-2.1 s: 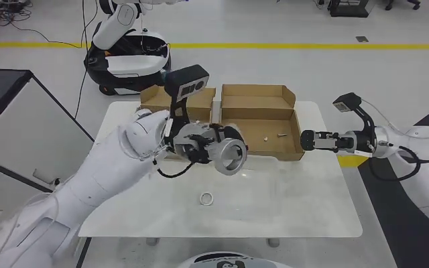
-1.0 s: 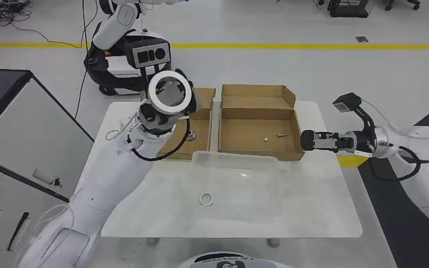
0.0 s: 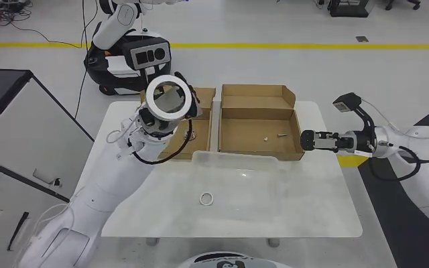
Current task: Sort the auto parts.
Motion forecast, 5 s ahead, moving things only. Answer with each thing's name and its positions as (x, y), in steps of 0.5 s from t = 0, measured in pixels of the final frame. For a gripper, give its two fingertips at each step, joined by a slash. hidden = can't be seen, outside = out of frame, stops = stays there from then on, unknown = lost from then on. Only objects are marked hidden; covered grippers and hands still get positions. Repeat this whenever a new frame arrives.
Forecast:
silver metal ring: (168, 98) (206, 112) (179, 108) (174, 109) (194, 106) (220, 95) (217, 76) (219, 79) (210, 87) (198, 95) (186, 103)
robot's left gripper: (190, 91)/(188, 92) (227, 109)/(226, 109) (196, 101)/(195, 102) (194, 105)/(193, 105) (215, 98)/(214, 98) (230, 88)/(230, 88) (224, 70)/(224, 70) (221, 76)/(221, 76) (212, 97)/(212, 97) (204, 98)/(205, 98) (181, 105)/(181, 105)

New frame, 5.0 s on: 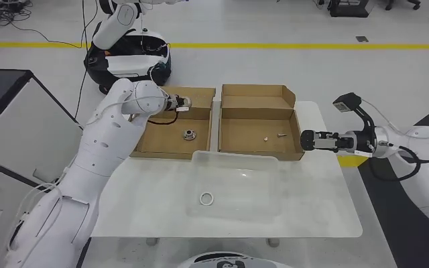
silver metal ring: (186, 103) (178, 112) (171, 120) (171, 127) (173, 133) (173, 135) stops
robot's left gripper: (181, 105)/(181, 105) (176, 114)/(176, 114) (168, 125)/(168, 125) (169, 131)/(169, 131) (168, 135)/(169, 135) (168, 136)/(170, 136) (161, 134)/(177, 132) (156, 122)/(191, 120) (157, 114)/(192, 116) (167, 102)/(198, 122) (180, 112)/(202, 141)

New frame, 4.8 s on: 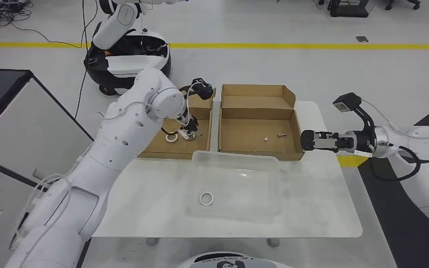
robot's left gripper: (178, 109)/(202, 137) (180, 112)/(202, 141) (203, 132)/(216, 169) (212, 152)/(210, 194) (215, 159)/(211, 203) (220, 171)/(216, 213) (217, 174)/(214, 216) (220, 173)/(217, 215) (224, 165)/(217, 208) (211, 165)/(210, 192) (215, 177)/(214, 211)

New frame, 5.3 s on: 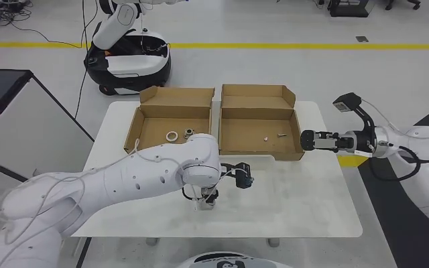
silver metal ring: (207, 200) (207, 200) (207, 200) (207, 200) (207, 201) (210, 202) (212, 203) (212, 203) (213, 203) (215, 202) (218, 200)
robot's left gripper: (212, 176)/(211, 209) (210, 181)/(211, 208) (210, 185)/(210, 209) (209, 186)/(209, 208) (206, 186)/(207, 207) (210, 189)/(211, 210) (213, 190)/(214, 210) (212, 193)/(213, 210) (211, 194)/(212, 210) (214, 199)/(214, 199) (219, 192)/(219, 192)

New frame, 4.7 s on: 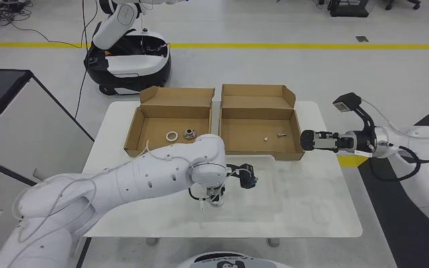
silver metal ring: (217, 200) (219, 199) (233, 195) (238, 192) (238, 190) (235, 169) (217, 159) (193, 143) (174, 129) (178, 119) (187, 116)
robot's left gripper: (216, 194)/(216, 195) (219, 192)/(219, 192) (240, 184)/(240, 185) (242, 189)/(242, 189) (243, 184)/(243, 185) (244, 157)/(243, 158) (227, 152)/(226, 153) (202, 136)/(201, 137) (184, 112)/(182, 112) (161, 100)/(160, 101) (203, 109)/(202, 109)

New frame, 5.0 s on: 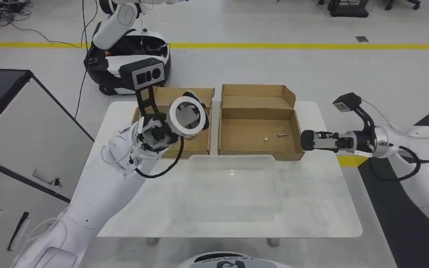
silver metal ring: (187, 116) (166, 112) (174, 113) (177, 115) (172, 115) (202, 105) (213, 95) (213, 94) (204, 94) (193, 94) (177, 101)
robot's left gripper: (203, 109)/(202, 109) (159, 98)/(157, 99) (210, 110)/(209, 111) (189, 104)/(187, 104) (192, 107)/(190, 108) (216, 97)/(215, 98) (221, 91)/(221, 91) (218, 92)/(218, 92) (200, 88)/(200, 88) (186, 96)/(187, 95) (171, 103)/(171, 102)

